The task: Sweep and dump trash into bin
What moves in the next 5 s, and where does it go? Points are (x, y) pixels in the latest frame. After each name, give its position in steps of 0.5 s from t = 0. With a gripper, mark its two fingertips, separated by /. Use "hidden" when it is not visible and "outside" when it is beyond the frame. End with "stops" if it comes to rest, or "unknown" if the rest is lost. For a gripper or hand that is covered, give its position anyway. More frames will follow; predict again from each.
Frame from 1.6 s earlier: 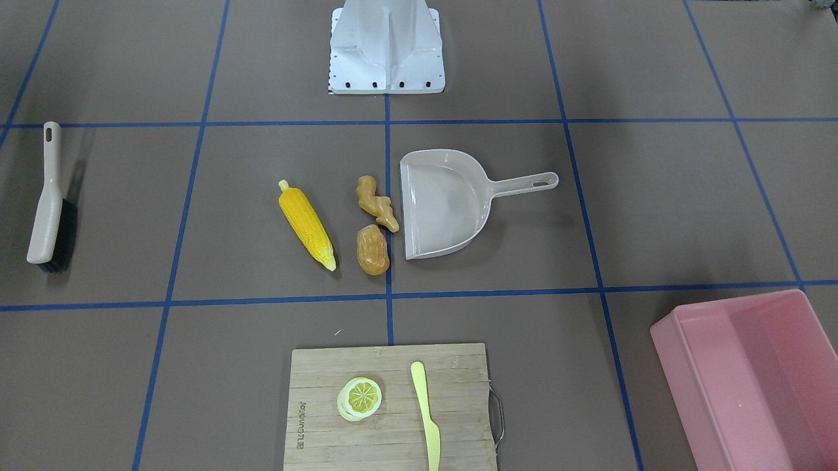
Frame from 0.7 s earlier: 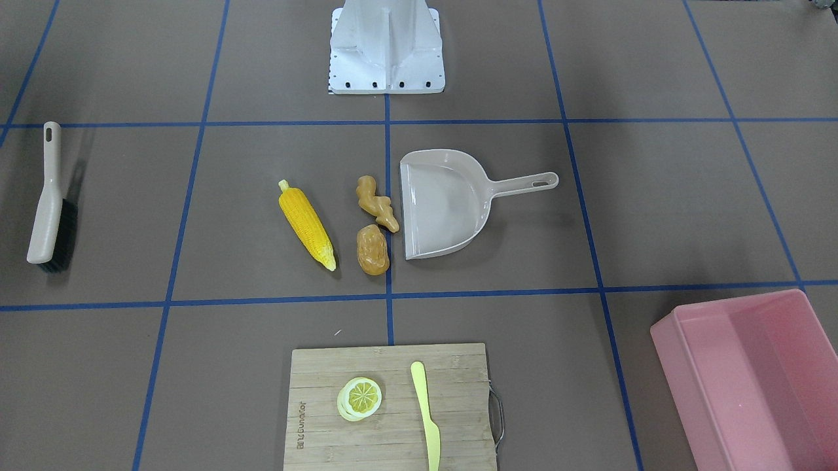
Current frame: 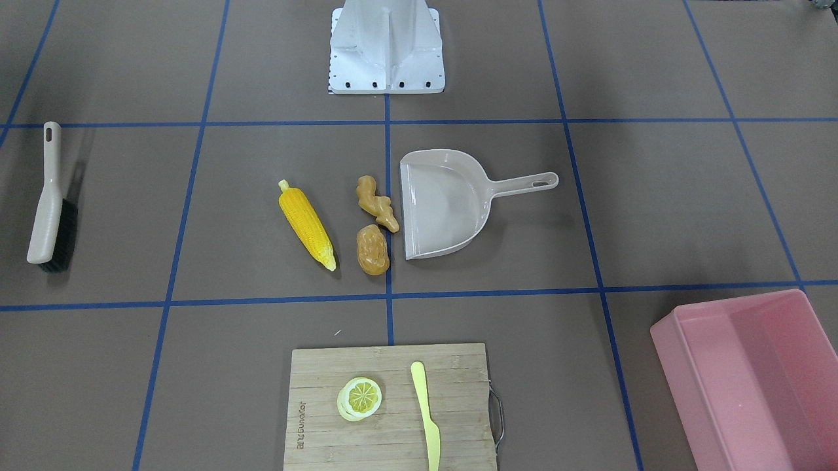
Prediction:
robot's left gripper: outside outside outside outside/(804, 148) (731, 201)/(677, 168) (612, 201)/(575, 158) (555, 189)/(528, 143) (544, 189)/(523, 142) (540, 193)/(524, 148) (531, 198)/(517, 156) (515, 188)/(503, 148)
robot's right gripper: outside outside outside outside outside outside (27, 126)/outside (46, 134)/outside (68, 140)/(22, 138) (77, 142)/(31, 141) (76, 144)/(34, 142)

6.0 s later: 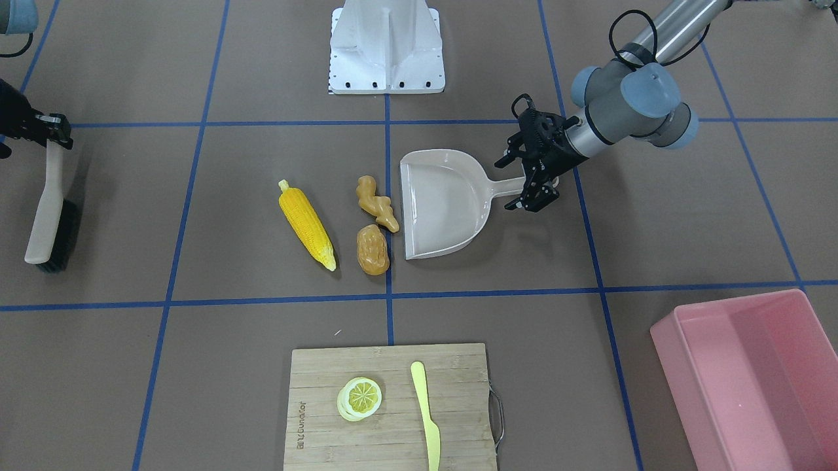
white hand brush: (51, 209) (57, 203) (89, 200) (126, 197) (166, 197) (204, 198) (241, 200) (277, 201) (298, 201) (312, 201) (326, 197)
yellow corn cob: (306, 225) (306, 225) (306, 225) (306, 225) (306, 225) (308, 224) (311, 224) (315, 223) (330, 221) (347, 219) (355, 218)
robot's right gripper: (72, 145)/(50, 144) (75, 140)/(61, 140) (115, 128)/(101, 129) (141, 128)/(127, 130) (168, 129)/(154, 131) (214, 133)/(200, 135) (255, 135)/(241, 137) (280, 132)/(267, 134) (297, 134)/(284, 136) (311, 133)/(297, 135) (327, 130)/(314, 132)

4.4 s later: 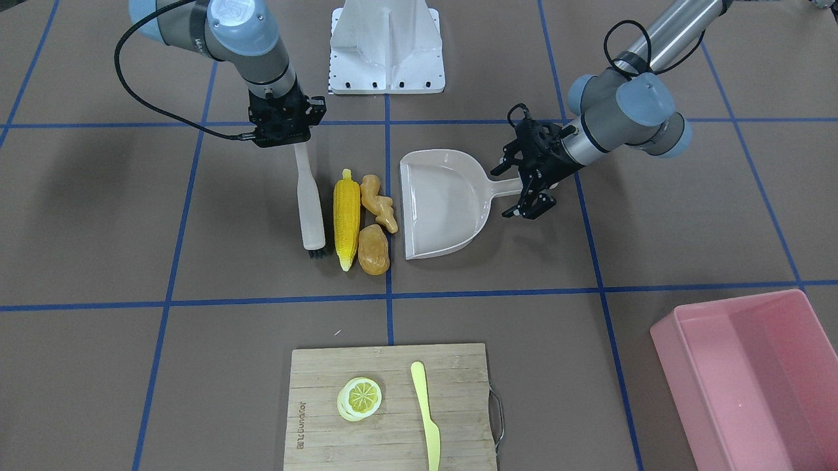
white hand brush: (309, 201) (323, 198) (337, 195) (349, 192) (358, 190) (348, 196) (338, 206) (340, 225) (343, 245) (356, 242) (372, 234)
yellow corn cob: (346, 220) (354, 218) (362, 217) (369, 216) (374, 215) (372, 215) (371, 215) (371, 215) (371, 215) (372, 210) (373, 205)
ginger root: (377, 204) (383, 203) (389, 201) (395, 200) (399, 200) (399, 200) (399, 200) (399, 200) (398, 200) (395, 195) (392, 190)
brown potato: (373, 250) (380, 250) (386, 251) (391, 252) (394, 254) (394, 254) (394, 254) (392, 254) (390, 254) (400, 245) (411, 234)
robot's right gripper: (306, 133)/(293, 135) (323, 131)/(310, 133) (336, 128)/(323, 130) (345, 124)/(332, 126) (353, 123)/(340, 126) (357, 123)/(344, 125) (333, 132)/(319, 134) (305, 147)/(291, 152) (307, 179)/(294, 185) (315, 191)/(304, 198) (332, 178)/(321, 186)

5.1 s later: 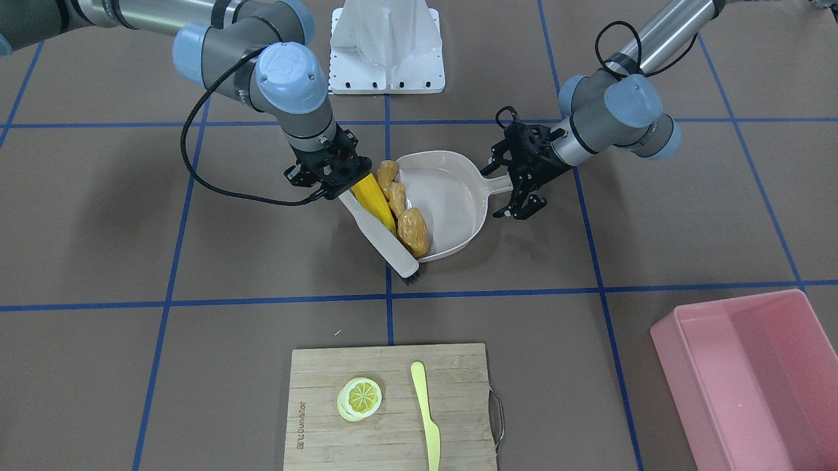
white hand brush: (376, 232) (356, 240) (339, 240) (327, 218) (316, 196) (322, 178) (338, 163) (360, 166) (383, 171) (398, 175) (386, 176)
yellow corn cob: (373, 204) (372, 203) (372, 203) (372, 203) (372, 203) (372, 203) (373, 204) (389, 208) (407, 212) (422, 215) (423, 217)
ginger root: (392, 188) (391, 188) (390, 188) (390, 188) (390, 188) (391, 188) (391, 188) (412, 189) (436, 189) (454, 190) (455, 191)
brown potato: (414, 232) (416, 232) (418, 233) (418, 233) (418, 233) (418, 233) (418, 233) (427, 231) (438, 229) (447, 228) (451, 229)
robot's right gripper: (335, 176)/(324, 183) (324, 180)/(313, 188) (297, 176)/(284, 183) (297, 147)/(283, 150) (316, 118)/(302, 119) (327, 98)/(313, 98) (342, 87)/(329, 87) (366, 101)/(353, 101) (393, 102)/(380, 102) (414, 102)/(401, 102) (425, 97)/(412, 98)

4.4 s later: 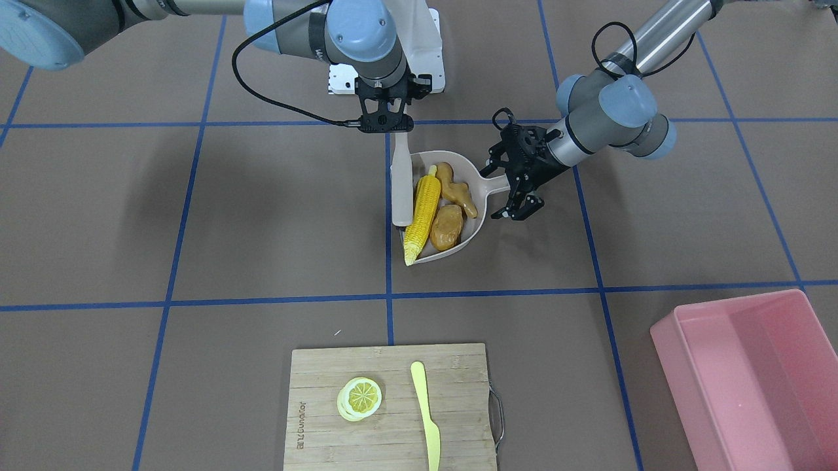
white hand brush: (401, 175) (389, 176) (377, 176) (360, 177) (272, 181) (184, 185) (113, 188) (48, 192) (7, 198) (4, 205) (3, 206)
white dustpan: (449, 203) (448, 204) (447, 205) (446, 207) (446, 207) (446, 207) (444, 204) (442, 201) (452, 213) (514, 240) (605, 261)
yellow corn cob: (422, 215) (422, 216) (423, 218) (424, 220) (424, 220) (423, 221) (420, 220) (417, 219) (430, 233) (504, 265) (608, 293)
ginger root: (454, 190) (455, 191) (455, 191) (456, 192) (455, 193) (455, 193) (452, 192) (450, 189) (460, 199) (516, 223) (597, 242)
brown potato: (446, 228) (451, 229) (455, 230) (458, 232) (458, 233) (457, 234) (455, 232) (452, 229) (468, 240) (538, 263) (635, 277)
robot's left gripper: (493, 217)/(480, 179) (493, 217)/(480, 179) (492, 217)/(479, 179) (492, 217)/(479, 179) (493, 217)/(480, 179) (492, 215)/(480, 180) (485, 205)/(480, 190) (482, 200)/(477, 187) (494, 203)/(488, 190) (536, 228)/(524, 214) (619, 234)/(603, 222)
robot's right gripper: (408, 101)/(395, 101) (426, 99)/(413, 100) (403, 97)/(390, 98) (377, 96)/(363, 96) (314, 107)/(300, 106) (214, 112)/(200, 112) (104, 111)/(89, 111) (34, 112)/(18, 112) (21, 128)/(6, 129) (17, 137)/(3, 138) (17, 138)/(2, 139)

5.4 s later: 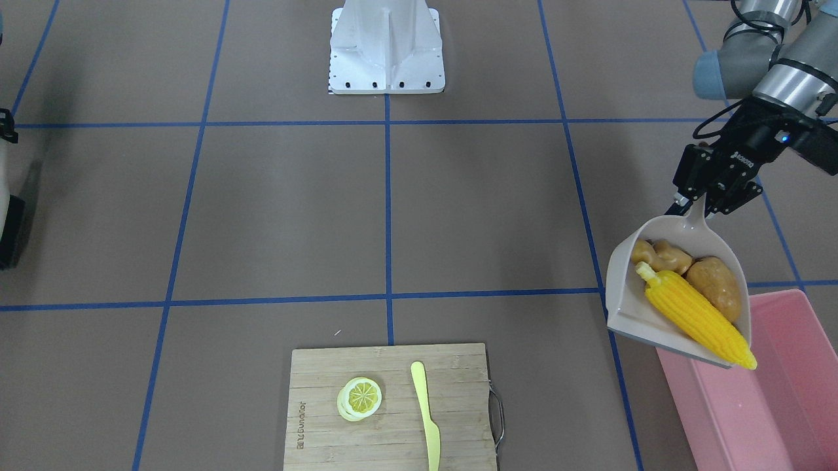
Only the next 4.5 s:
white dustpan: (680, 279) (731, 256) (757, 247) (761, 249) (766, 252) (767, 254) (766, 257) (765, 267) (763, 296) (731, 309)
yellow corn cob: (694, 315) (754, 336) (770, 342) (748, 336) (726, 331) (717, 328) (717, 328) (717, 328) (717, 328) hidden
ginger root: (663, 258) (731, 259) (764, 293) (769, 355) (773, 417) (776, 441) stops
brown potato: (714, 289) (755, 281) (776, 285) (781, 299) (786, 313) (770, 330) (741, 350) (720, 364) (720, 364) hidden
robot's left gripper: (685, 229)/(671, 222) (722, 205)/(715, 202) (779, 204)/(776, 204) (785, 207)/(784, 207) (775, 201)/(773, 201) (771, 201)/(770, 202) (771, 200)/(770, 200) (776, 210)/(768, 203) (791, 236)/(773, 224) (776, 260)/(752, 246)
robot's right gripper: (16, 138)/(2, 139) (16, 139)/(2, 139) (18, 138)/(1, 139) (23, 137)/outside outside outside outside outside stops

